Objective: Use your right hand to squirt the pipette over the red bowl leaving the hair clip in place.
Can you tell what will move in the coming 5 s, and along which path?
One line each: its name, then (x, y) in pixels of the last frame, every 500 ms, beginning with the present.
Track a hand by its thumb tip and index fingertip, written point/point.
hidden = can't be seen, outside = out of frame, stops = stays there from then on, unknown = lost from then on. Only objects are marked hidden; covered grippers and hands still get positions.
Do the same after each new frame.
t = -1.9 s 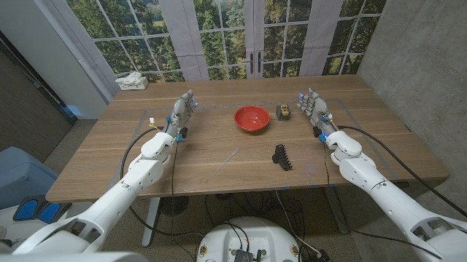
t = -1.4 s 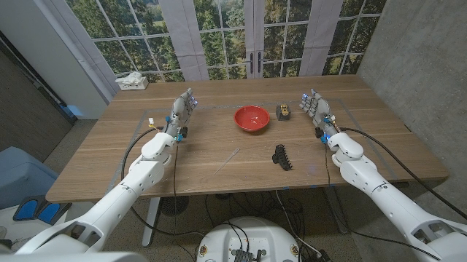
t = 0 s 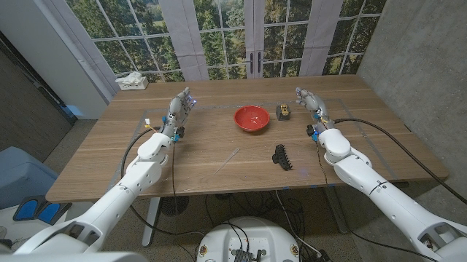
right robot hand: (301, 97)/(297, 89) (294, 99)/(291, 87) (289, 96)/(288, 87) (284, 93)/(284, 86) (279, 94)/(280, 87) (275, 97)/(275, 90) (271, 100)/(271, 92) (265, 104)/(265, 95) (259, 107)/(260, 98) (253, 110)/(256, 102) (248, 114)/(250, 106)

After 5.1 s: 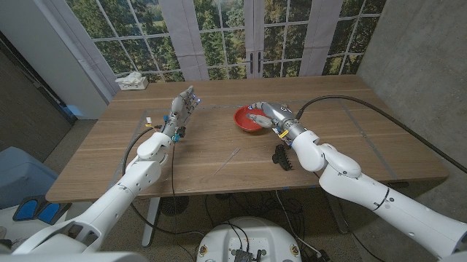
right robot hand: (247, 116)/(249, 108) (244, 120)/(246, 110) (240, 123)/(242, 113) (238, 129)/(239, 118) (235, 136)/(235, 123) (235, 140)/(232, 126) (236, 142)/(230, 131) (236, 146)/(230, 136) (235, 149)/(230, 139) (235, 152)/(230, 142) (234, 153)/(230, 146)

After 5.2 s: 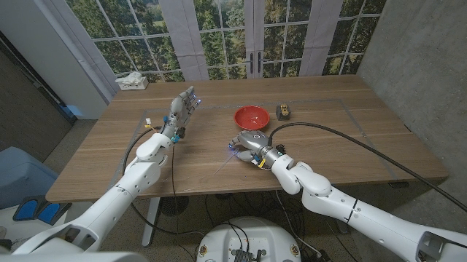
clear plastic pipette: (228, 159) (226, 159) (225, 159) (227, 159) (229, 157) (231, 152) (233, 146) (234, 141) (236, 136) (236, 132) (235, 128)
left robot hand: (187, 92)/(193, 87) (186, 93)/(193, 87) (185, 93)/(192, 87) (185, 93)/(192, 87) (186, 92)/(193, 86) (189, 92)/(197, 86) (193, 93)/(202, 89) (197, 95)/(206, 92) (200, 97)/(210, 95) (202, 99)/(213, 98) (204, 100)/(215, 98)
right robot hand: (234, 153)/(230, 147) (235, 153)/(231, 148) (235, 152)/(232, 150) (236, 153)/(234, 150) (238, 149)/(236, 147) (241, 144)/(237, 141) (243, 138)/(239, 135) (245, 133)/(241, 130) (247, 128)/(242, 126) (248, 123)/(243, 121) (247, 119)/(242, 117)

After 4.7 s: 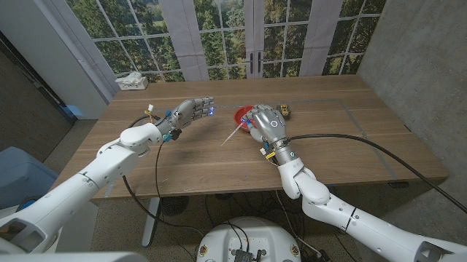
clear plastic pipette: (235, 131) (234, 127) (231, 122) (228, 121) (224, 119) (223, 120) (227, 123) (228, 122) (228, 120) (227, 118) (228, 116)
left robot hand: (203, 100)/(214, 98) (205, 100)/(216, 98) (209, 100)/(220, 100) (213, 103)/(225, 104) (217, 106)/(230, 108) (220, 109)/(232, 113) (224, 112)/(235, 117) (227, 115)/(235, 119) (228, 115)/(234, 117) stops
right robot hand: (247, 122)/(242, 119) (246, 118)/(242, 115) (243, 114)/(238, 112) (240, 111)/(235, 110) (237, 109)/(231, 107) (236, 109)/(231, 107) (236, 109)/(230, 107) (236, 109)/(230, 108) (236, 108)/(230, 106) (238, 108)/(230, 100) (237, 107)/(233, 100)

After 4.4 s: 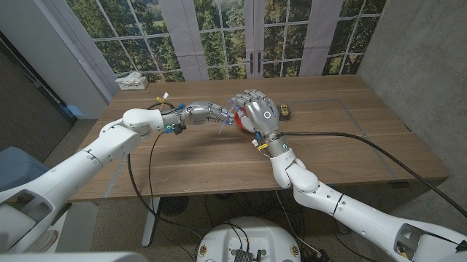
right robot hand: (238, 108)/(230, 100) (237, 107)/(233, 100) (237, 107)/(236, 100) (236, 106)/(238, 100) (235, 106)/(236, 101) (235, 105)/(234, 101) (234, 104)/(233, 100) stops

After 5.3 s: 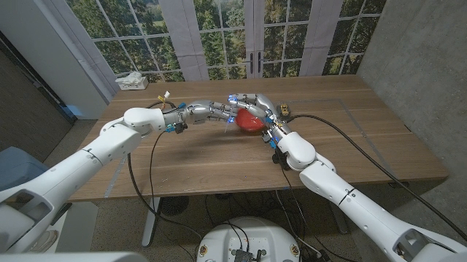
clear plastic pipette: (230, 114) (231, 112) (232, 110) (233, 108) (235, 103) (237, 98) (239, 93) (242, 90) (245, 88) (249, 86) (252, 85)
left robot hand: (226, 109)/(237, 114) (218, 105)/(229, 107) (211, 101)/(222, 101) (203, 98)/(214, 95) (194, 93)/(203, 88) (186, 90)/(192, 84) (178, 92)/(183, 84) (174, 93)/(179, 85) stops
right robot hand: (231, 101)/(230, 98) (232, 98)/(231, 95) (233, 96)/(232, 92) (233, 93)/(233, 90) (235, 88)/(235, 85) (238, 84)/(238, 80) (240, 80)/(241, 76) (244, 77)/(244, 73) (247, 74)/(248, 71) (251, 72)/(252, 69) (254, 72)/(255, 69)

